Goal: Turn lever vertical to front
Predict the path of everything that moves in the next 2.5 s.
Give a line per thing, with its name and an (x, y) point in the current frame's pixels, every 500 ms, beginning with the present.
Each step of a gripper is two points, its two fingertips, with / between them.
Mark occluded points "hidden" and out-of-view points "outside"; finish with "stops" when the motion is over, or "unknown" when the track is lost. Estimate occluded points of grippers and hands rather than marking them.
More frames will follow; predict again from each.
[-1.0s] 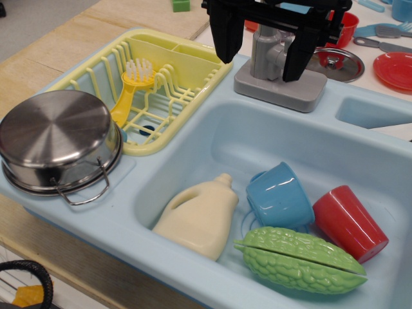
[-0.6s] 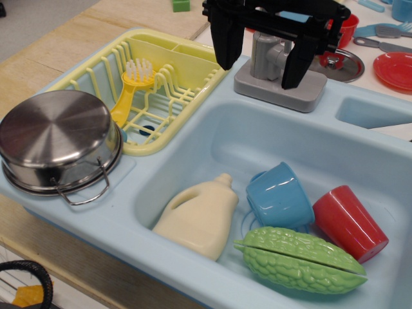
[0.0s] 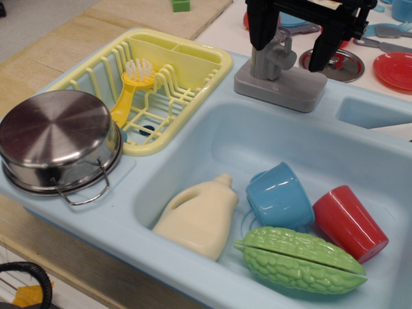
black robot gripper: (259, 50)/(314, 71) (273, 53)/(326, 74) (277, 55)/(315, 71) (277, 59)/(288, 63) (268, 70)/(278, 74) (236, 126)/(246, 129)

